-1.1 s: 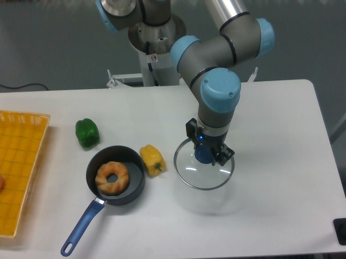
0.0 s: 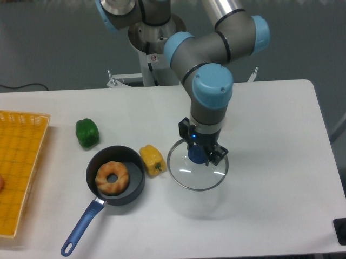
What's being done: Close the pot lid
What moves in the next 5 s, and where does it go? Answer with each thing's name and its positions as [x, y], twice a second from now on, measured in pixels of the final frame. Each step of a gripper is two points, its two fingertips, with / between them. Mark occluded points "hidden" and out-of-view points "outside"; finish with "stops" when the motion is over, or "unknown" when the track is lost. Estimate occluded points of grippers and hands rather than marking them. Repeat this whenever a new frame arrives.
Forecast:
glass lid with blue knob: [197, 164] [180, 167] [159, 169] [137, 170] [124, 170] [120, 171] [119, 171] [117, 172] [117, 172] stops
gripper: [208, 161]/[195, 151] [189, 164]/[176, 154] [166, 167]/[154, 157] [142, 168]/[130, 158] [127, 170]/[116, 160] [125, 170]/[115, 160] [123, 172]/[113, 161] [123, 172]/[112, 161] [120, 174]/[110, 163] [120, 174]/[110, 163] [117, 174]/[107, 163]

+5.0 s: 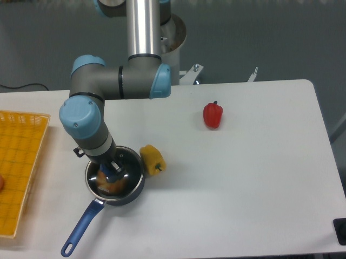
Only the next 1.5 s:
gripper: [117, 174]/[107, 163] [119, 176]/[105, 159] [125, 176]/[105, 156] [159, 179]/[140, 157]

